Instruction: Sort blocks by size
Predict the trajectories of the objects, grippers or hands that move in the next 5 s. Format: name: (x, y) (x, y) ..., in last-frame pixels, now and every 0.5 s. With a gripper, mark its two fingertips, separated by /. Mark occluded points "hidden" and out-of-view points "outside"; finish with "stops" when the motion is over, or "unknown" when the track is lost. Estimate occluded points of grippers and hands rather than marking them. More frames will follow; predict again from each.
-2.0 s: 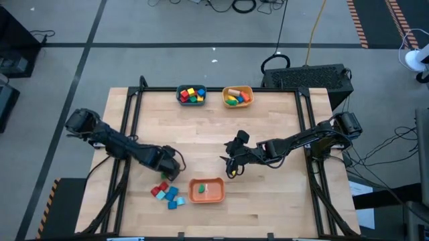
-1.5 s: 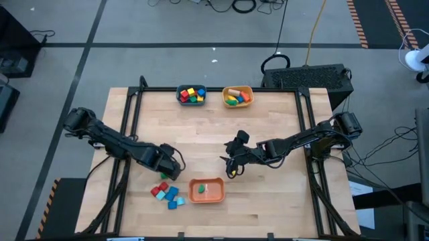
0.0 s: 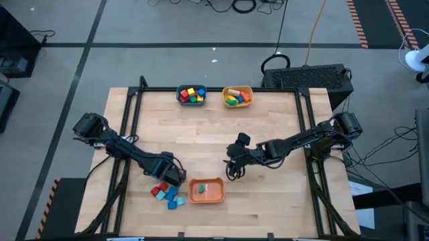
green cube: hidden hidden (194, 169) (204, 183) (213, 185) stops
robot's left gripper: (165, 173)/(173, 175) (168, 170)/(173, 172) (193, 166)/(196, 171) (204, 179)/(205, 185) (203, 178)/(205, 188) (184, 183)/(186, 192) (175, 185)/(174, 194) (177, 187)/(176, 196) (177, 186)/(176, 195) (177, 184)/(176, 193) (178, 184)/(177, 190)
robot's right gripper: (223, 160)/(227, 149) (224, 161)/(227, 150) (224, 162)/(227, 151) (224, 170)/(227, 158) (215, 177)/(217, 165) (214, 181)/(216, 169) (214, 185)/(215, 173) stops

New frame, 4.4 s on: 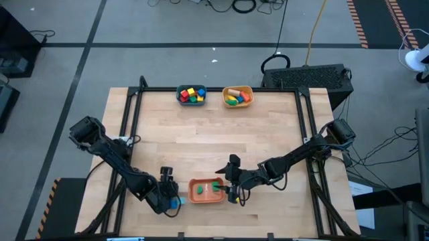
robot's left gripper: (177, 184)/(175, 193) (177, 185)/(177, 191) (183, 181)/(183, 187) (192, 176)/(192, 182) (201, 181)/(201, 188) (199, 181)/(199, 189) (172, 178)/(175, 186) (164, 182)/(167, 189) (161, 180)/(168, 189) (160, 179)/(167, 189) (163, 182)/(166, 187)

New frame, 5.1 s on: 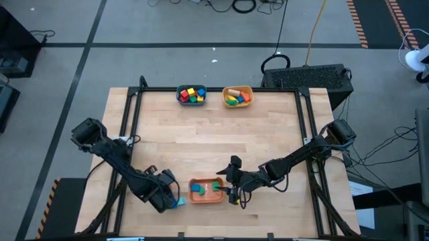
robot's left gripper: (165, 182)/(168, 187) (177, 177)/(180, 183) (194, 180)/(195, 186) (201, 181)/(202, 187) (200, 183)/(200, 195) (190, 181)/(190, 193) (168, 190)/(169, 202) (157, 188)/(158, 199) (159, 189)/(161, 200) (163, 186)/(162, 198) (169, 188)/(165, 199)

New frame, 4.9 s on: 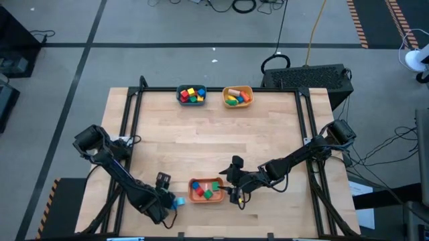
robot's left gripper: (168, 187)/(164, 198) (167, 188)/(164, 199) (165, 188)/(165, 197) (165, 188)/(165, 195) (166, 181)/(166, 188) (197, 175)/(196, 183) (214, 180)/(213, 188) (214, 185)/(213, 194) (209, 182)/(209, 192) (174, 179)/(176, 189) (151, 185)/(158, 192)
robot's right gripper: (218, 186)/(219, 174) (218, 186)/(219, 174) (218, 186)/(219, 174) (218, 186)/(219, 174) (218, 186)/(219, 173) (230, 171)/(234, 160) (242, 166)/(248, 156) stops

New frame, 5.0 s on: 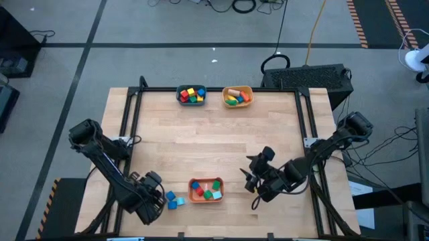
red cube: hidden hidden hidden hidden hidden hidden hidden (182, 173) (198, 172) (208, 181) (209, 186)
robot's left gripper: (151, 185)/(158, 192) (153, 191)/(160, 198) (147, 191)/(157, 199) (138, 191)/(150, 197) (139, 191)/(151, 196) (147, 190)/(152, 193) (154, 179)/(159, 182) (179, 171)/(183, 176) (199, 169)/(203, 174) (205, 180)/(207, 185) (207, 182)/(209, 191)

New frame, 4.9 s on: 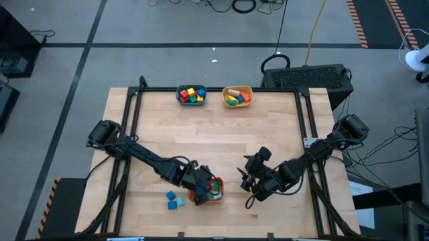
light blue cube: (180, 201) hidden hidden hidden hidden hidden hidden hidden hidden hidden (208, 184)
robot's left gripper: (207, 180)/(209, 189) (192, 185)/(194, 195) (184, 195)/(184, 205) (184, 196)/(184, 206) (181, 197)/(182, 208) (181, 197)/(182, 208) (179, 192)/(180, 198) (195, 183)/(196, 190) (208, 180)/(208, 189) (198, 176)/(198, 188) (188, 175)/(191, 187)

